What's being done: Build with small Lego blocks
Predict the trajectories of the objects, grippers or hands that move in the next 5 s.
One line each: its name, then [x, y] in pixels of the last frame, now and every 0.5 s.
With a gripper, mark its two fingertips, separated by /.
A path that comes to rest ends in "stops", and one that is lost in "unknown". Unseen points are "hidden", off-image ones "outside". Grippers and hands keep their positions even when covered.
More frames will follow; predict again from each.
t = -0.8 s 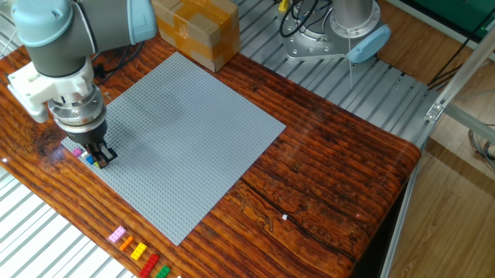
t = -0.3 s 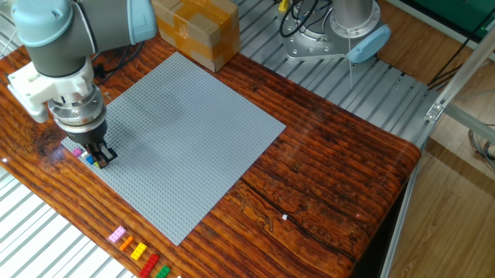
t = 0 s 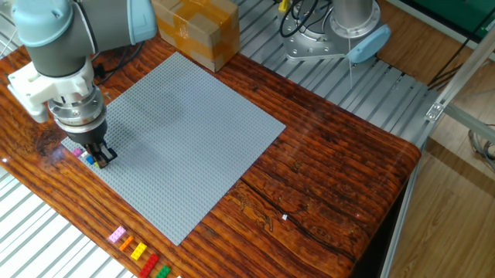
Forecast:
gripper: [102, 167]/[99, 165] [106, 166]/[95, 157] [111, 165]/[95, 154] [112, 167]/[94, 156] [107, 167]/[96, 159] [104, 168]/[92, 158] [103, 164]/[92, 154] [101, 162]/[101, 161] [102, 170]/[101, 169] [91, 187]/[90, 186] [88, 191]/[87, 191]

